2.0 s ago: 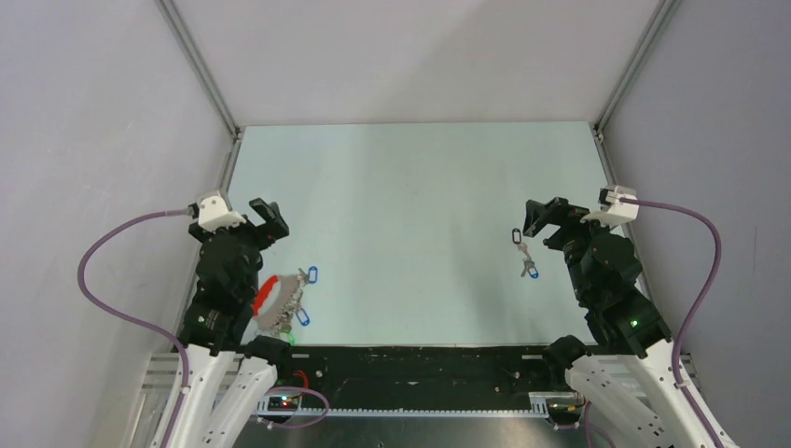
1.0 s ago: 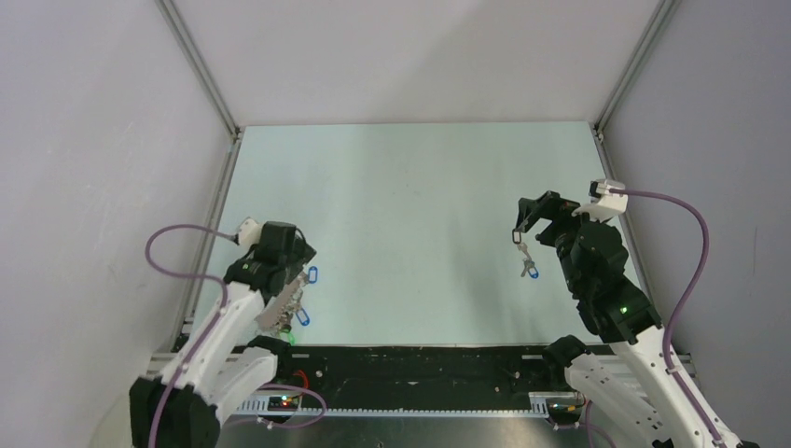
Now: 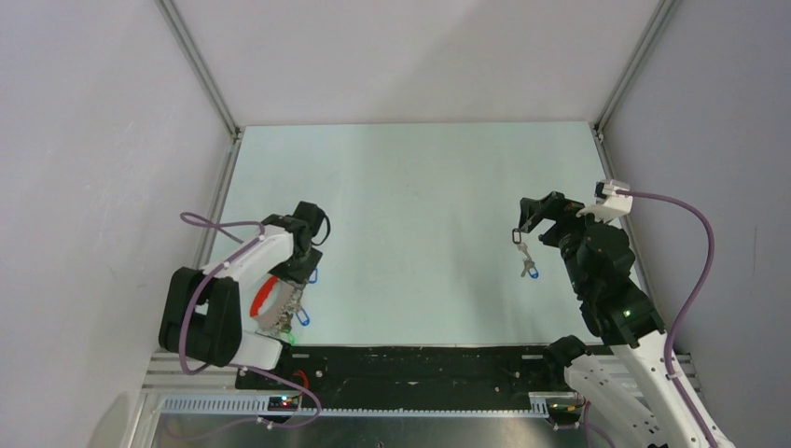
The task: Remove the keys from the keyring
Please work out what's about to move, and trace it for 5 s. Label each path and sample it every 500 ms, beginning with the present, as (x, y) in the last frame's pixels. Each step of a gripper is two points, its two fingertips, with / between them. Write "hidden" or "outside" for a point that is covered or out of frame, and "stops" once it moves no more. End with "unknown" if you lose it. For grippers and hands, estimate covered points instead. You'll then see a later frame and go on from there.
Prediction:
metal keyring with red handle: (278, 303) (279, 302) (329, 244) (381, 220) (402, 229) (392, 230) (399, 198) (393, 186) (386, 188) (386, 197) (388, 232)
key with blue tag: (310, 275) (309, 276) (347, 238) (385, 235) (398, 245) (388, 252) (395, 230) (383, 227) (372, 227) (366, 214) (365, 213)
robot's left gripper: (301, 286)/(310, 270) (304, 280)/(304, 280) (335, 231)/(335, 231) (381, 223)/(381, 223) (400, 235)/(400, 235) (390, 233)/(391, 238) (359, 211)/(378, 240) (376, 223)/(392, 255) (381, 219)/(388, 231) (373, 214)/(373, 214) (357, 209)/(357, 209)
robot's right gripper: (524, 199)/(561, 208) (524, 199)/(560, 208) (509, 203)/(545, 208) (464, 226)/(490, 210) (415, 264)/(425, 231) (409, 229)/(410, 228) (412, 190)/(412, 190) (404, 185)/(404, 184) (396, 187)/(396, 186) (396, 194)/(399, 185) (415, 240)/(425, 211)

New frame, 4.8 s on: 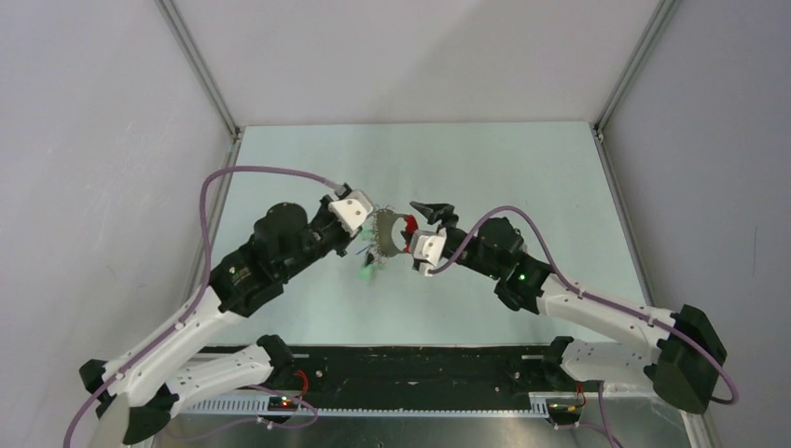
metal keyring with red handle: (394, 233) (379, 231) (381, 233) (392, 253) (400, 261) (395, 255) (393, 256) (395, 265) (396, 271) (392, 267) (391, 262)
key with blue tag: (367, 213) (361, 213) (371, 216) (383, 220) (384, 223) stops
robot's left gripper: (366, 210)/(366, 210) (357, 207)/(357, 207) (379, 220)/(379, 220) (387, 220)/(387, 220) (388, 227)/(388, 227) (389, 230)/(389, 230) stops
robot's right gripper: (402, 229)/(411, 203) (422, 231)/(433, 204) (418, 226)/(422, 213) (409, 238)/(411, 229) (401, 242)/(403, 235) (398, 236)/(399, 231) (396, 244)/(396, 238) (400, 234)/(401, 227) (395, 234)/(396, 226) stops

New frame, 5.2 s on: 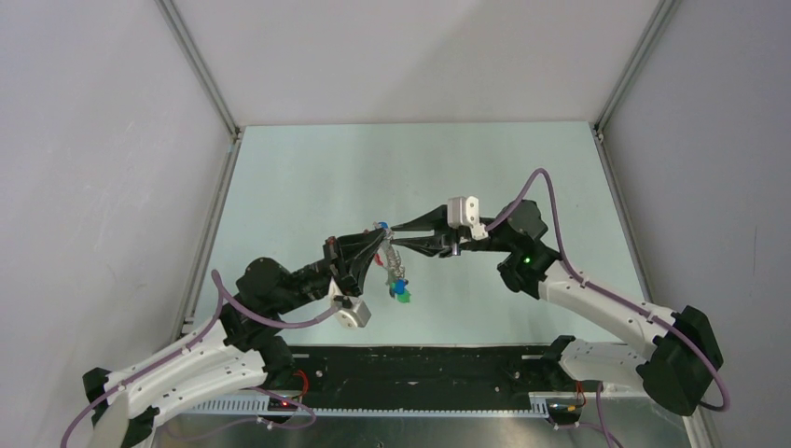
metal keyring with red handle: (391, 260) (386, 260) (392, 262) (398, 244) (391, 257) (407, 253) (390, 264) (383, 270) (394, 261) (384, 256) (381, 267)
robot's right gripper: (390, 239)/(390, 229) (389, 239)/(389, 239) (392, 239)/(392, 239) (403, 221)/(403, 221) (396, 215)/(397, 213) (407, 233)/(410, 217) (401, 243)/(403, 228) (393, 253)/(393, 243) (387, 251)/(387, 246) (385, 252)/(385, 243) (384, 245)/(384, 245)

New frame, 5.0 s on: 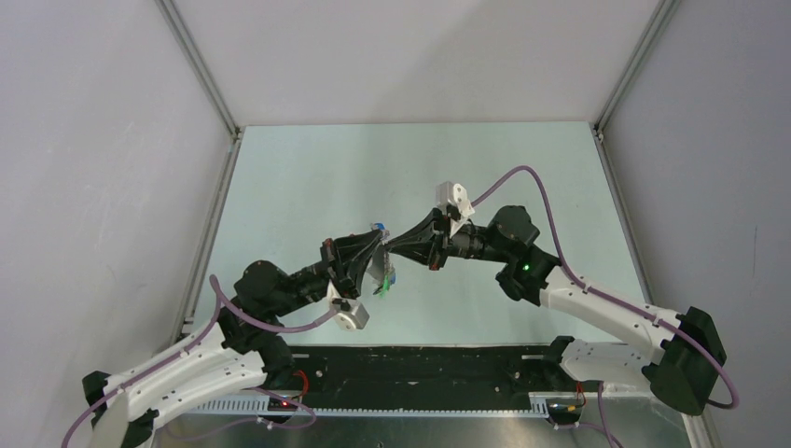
metal keyring with red handle: (381, 267) (381, 273) (384, 273) (391, 257) (389, 277) (393, 277) (393, 266) (392, 283) (400, 256) (387, 272) (391, 280)
key with blue tag: (379, 229) (378, 229) (378, 229) (382, 232) (384, 237) stops
robot's left gripper: (384, 235)/(384, 235) (383, 234)/(383, 234) (382, 234)/(382, 234) (388, 237)/(388, 237) (389, 243)/(389, 243) stops
robot's right gripper: (384, 245)/(384, 245) (385, 247)/(385, 247) (389, 240)/(389, 240) (393, 232)/(394, 232) (412, 232)/(415, 222) (400, 252)/(402, 236) (396, 267)/(396, 252) (394, 261)/(394, 261) (401, 241)/(401, 241) (414, 255)/(418, 230) (403, 258)/(405, 230)

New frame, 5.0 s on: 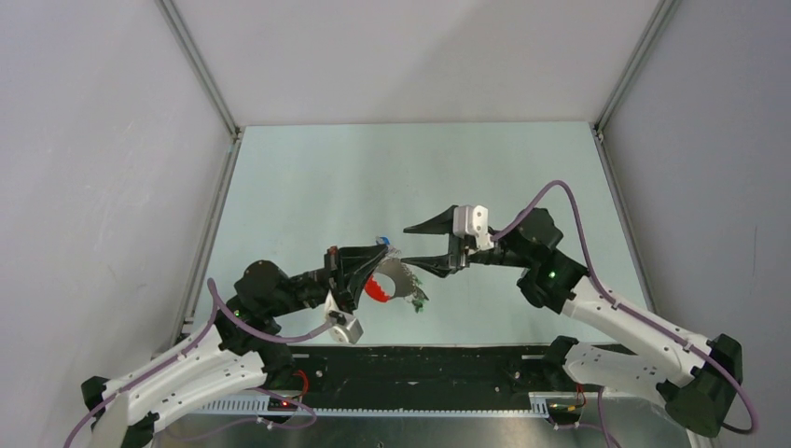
metal keyring with red handle: (392, 281) (394, 270) (391, 276) (394, 271) (391, 273) (388, 265) (394, 270) (394, 268) (397, 257) (442, 225) (543, 183)
key with blue tag: (384, 243) (383, 243) (383, 242) (382, 240) (382, 241) (382, 241) (382, 242) (382, 242) (381, 241) (391, 238) (449, 223)
robot's left gripper: (388, 249)/(388, 249) (387, 249)/(387, 249) (388, 249)/(388, 249) (387, 247)/(387, 247) (387, 248)/(387, 248) (386, 248)/(386, 248) (386, 248)/(386, 248) (387, 250)/(387, 250) (386, 248)/(386, 248) (394, 245)/(394, 245) (447, 220)/(447, 220)
robot's right gripper: (401, 257)/(404, 230) (393, 259)/(393, 251) (391, 259)/(391, 259) (395, 252)/(395, 252) (409, 253)/(413, 235) (403, 251)/(407, 229) (393, 261)/(393, 247) (392, 259)/(392, 258) (399, 246)/(399, 246) (444, 212)/(444, 212) (531, 167)/(531, 167)

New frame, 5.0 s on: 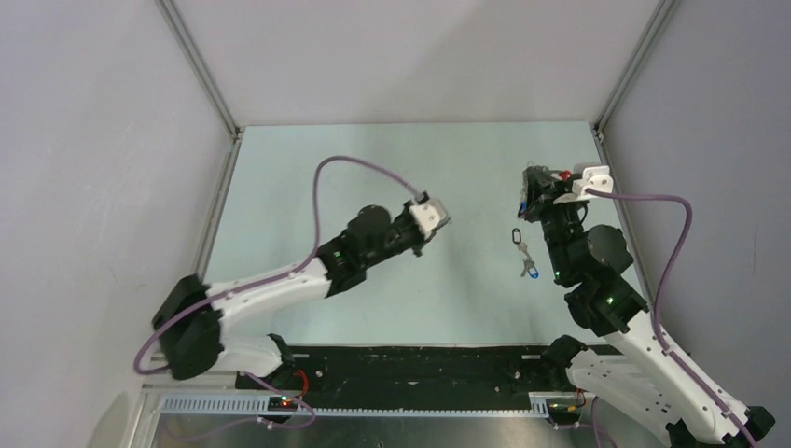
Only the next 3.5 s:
metal keyring with red handle: (541, 183) (572, 177) (563, 187) (504, 187) (402, 158) (313, 152) (297, 144) (297, 144)
key with blue tag: (446, 222) (496, 252) (512, 260) stops
robot's left gripper: (446, 221)/(446, 221) (505, 245)/(505, 245) (496, 244)/(517, 253) (361, 189)/(391, 188) (257, 213)/(295, 203) (237, 221)/(277, 209) (260, 210)/(299, 198) (266, 203)/(305, 200)
robot's right gripper: (530, 167)/(530, 167) (574, 156)/(574, 156) (571, 163)/(571, 163) (518, 197)/(518, 197) (399, 146)/(399, 146) (379, 113)/(408, 94) (463, 150)/(501, 135) (496, 180)/(532, 176)

